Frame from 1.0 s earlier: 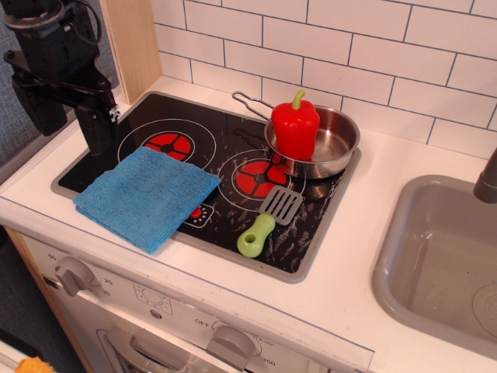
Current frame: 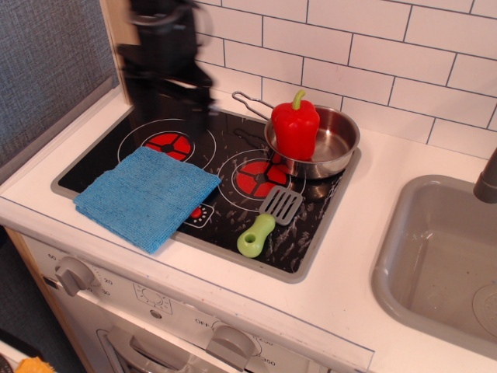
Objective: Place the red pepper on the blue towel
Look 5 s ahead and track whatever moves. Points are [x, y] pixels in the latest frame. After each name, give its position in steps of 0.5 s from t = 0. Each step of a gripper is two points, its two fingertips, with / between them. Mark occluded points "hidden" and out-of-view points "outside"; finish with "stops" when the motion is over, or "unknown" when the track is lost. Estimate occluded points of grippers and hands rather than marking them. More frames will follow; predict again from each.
red bell pepper: [295, 129] [295, 129] [295, 129] [297, 130] [297, 130] [243, 82] [129, 134] [124, 176] [124, 180] stops
black robot gripper: [146, 118]/[197, 135] [245, 93]/[289, 115] [280, 94]/[320, 117] [287, 104]/[307, 115] [290, 110]/[299, 113] [232, 59]/[241, 63] [116, 111]/[126, 115] [113, 155]/[123, 159] [113, 159]/[123, 163] [93, 90]/[139, 107] [91, 64]/[142, 82]

